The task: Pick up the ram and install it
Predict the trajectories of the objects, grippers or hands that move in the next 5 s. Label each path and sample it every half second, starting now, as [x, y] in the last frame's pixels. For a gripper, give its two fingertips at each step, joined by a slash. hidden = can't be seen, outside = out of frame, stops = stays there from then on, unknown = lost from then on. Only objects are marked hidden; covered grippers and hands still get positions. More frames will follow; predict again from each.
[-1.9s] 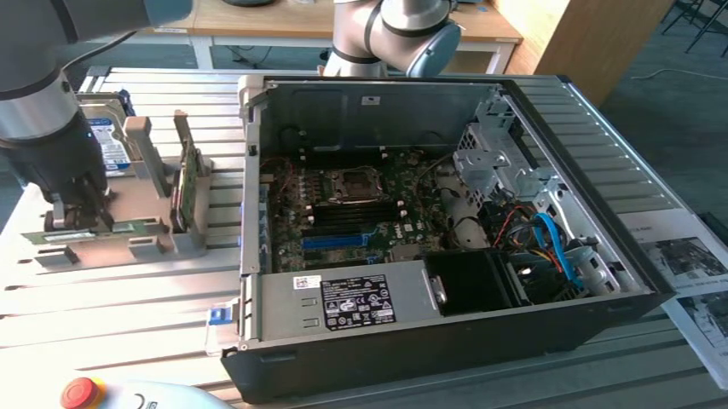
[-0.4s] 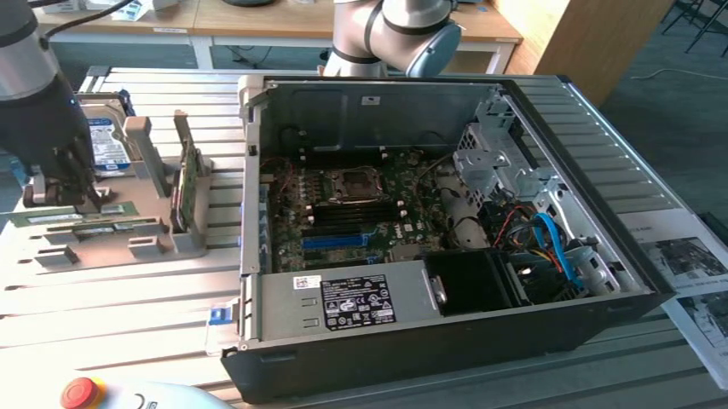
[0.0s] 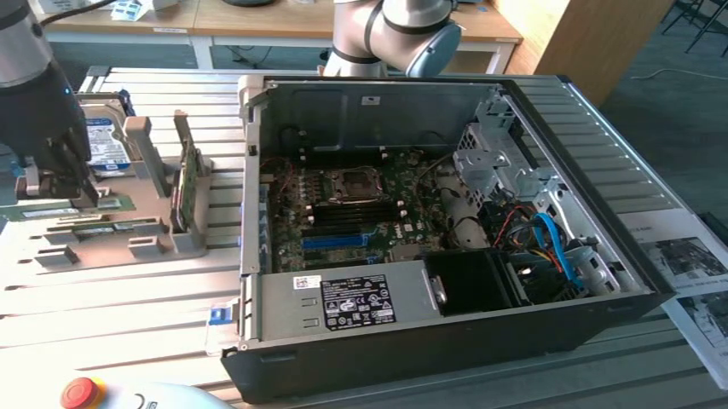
green RAM stick: [58, 208] [52, 201] [46, 192] [40, 183] [33, 174] [26, 165] [20, 156] [13, 147] stops
gripper: [90, 204]/[89, 206] [84, 197]/[84, 198] [79, 188]/[78, 189] [73, 179]/[72, 180] [66, 169]/[66, 170] [59, 159]/[59, 161] [53, 150]/[52, 151] [47, 142]/[46, 143] stops

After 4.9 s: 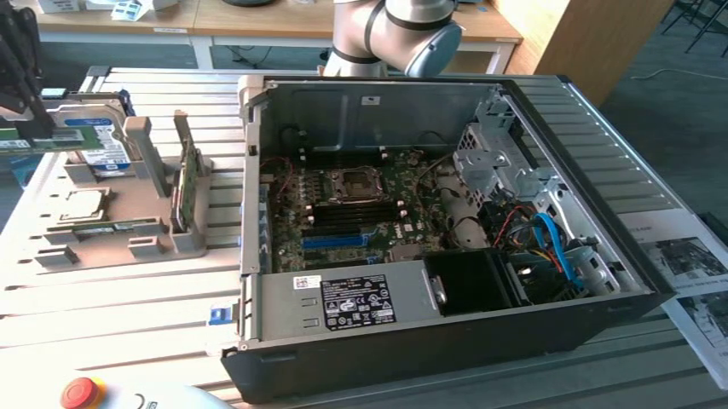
green RAM stick: [11, 142] [19, 142] [27, 143] [35, 143] [45, 143] [56, 144] [66, 145] [77, 146] [87, 146] [97, 147] [109, 148]
gripper: [45, 137]/[45, 138] [52, 137]/[51, 138] [60, 138]/[60, 139] [68, 139]/[67, 140] [76, 140]/[76, 141] [86, 140]/[85, 141] [95, 141]/[95, 142] [105, 142]/[105, 143] [115, 143]/[114, 144] [125, 143]/[125, 144] [136, 144]/[135, 145]

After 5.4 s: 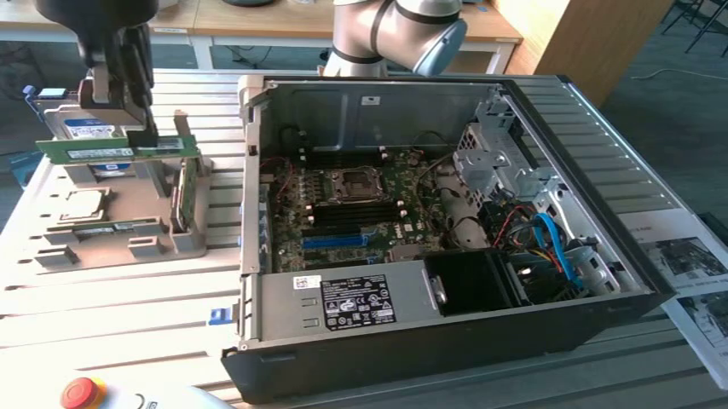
green RAM stick: [118, 149] [130, 150] [143, 150] [156, 150] [169, 151] [182, 151] [196, 152] [209, 154] [223, 155] [236, 155] [249, 156]
gripper: [145, 144]/[145, 145] [157, 145]/[157, 146] [168, 145]/[168, 146] [180, 145]/[180, 147] [192, 146]/[192, 147] [205, 147]/[205, 148] [220, 148]/[220, 149] [233, 149]/[233, 150] [246, 149]/[246, 151] [259, 150]/[259, 151] [272, 151]/[273, 152]

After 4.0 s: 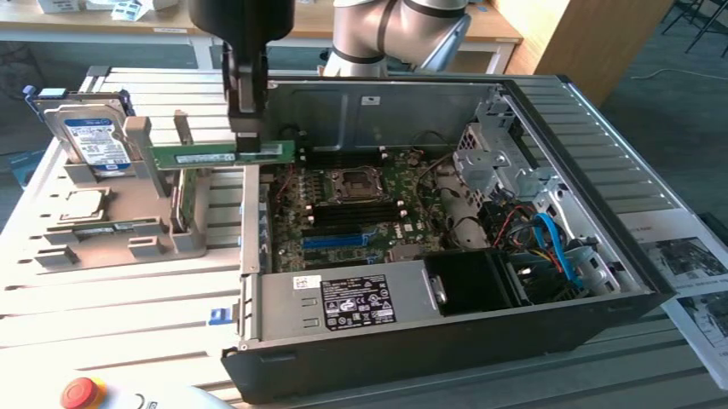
green RAM stick: [223, 155] [236, 155] [249, 156] [262, 157] [276, 158] [290, 159] [305, 160] [320, 161] [333, 162] [347, 162] [359, 162]
gripper: [246, 149]/[246, 151] [259, 150]/[259, 151] [272, 151]/[273, 152] [285, 151]/[285, 153] [298, 153]/[298, 154] [311, 154]/[312, 155] [326, 155]/[326, 156] [340, 156]/[341, 157] [354, 157]/[355, 158] [369, 158]/[369, 159] [381, 158]/[381, 159]

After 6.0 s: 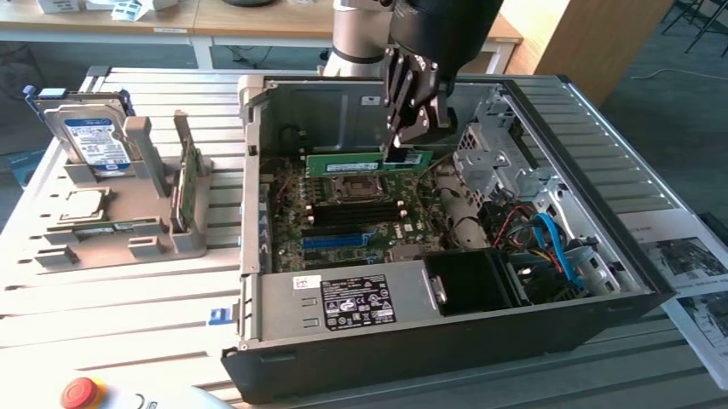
green RAM stick: [370, 162] [372, 163] [375, 163] [377, 164] [377, 161] [377, 157] [377, 153] stops
gripper: [391, 158]/[391, 160] [392, 158]/[393, 160] [396, 158]/[396, 160] [399, 158]/[399, 160] [399, 158]/[399, 160] [398, 156]/[399, 157] [397, 145]/[398, 146] stops

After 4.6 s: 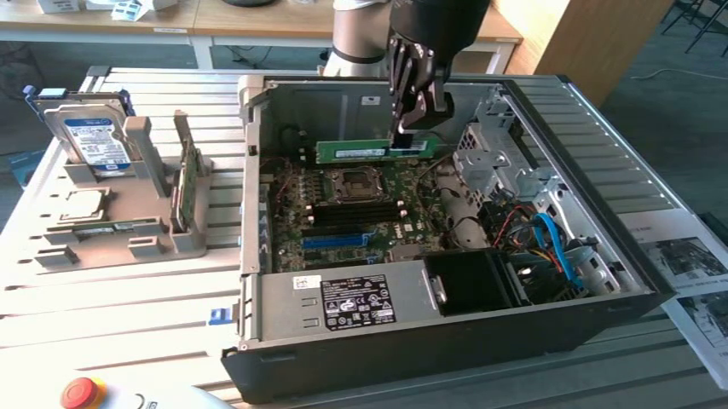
green RAM stick: [377, 150] [377, 149] [377, 148] [377, 144] [378, 141] [378, 136] [379, 132] [379, 128] stops
gripper: [397, 145]/[397, 146] [396, 145]/[397, 146] [397, 142]/[397, 144] [397, 139]/[398, 140] [397, 134]/[398, 135] [398, 130]/[398, 131] [398, 125]/[398, 126] [398, 121]/[398, 122] stops

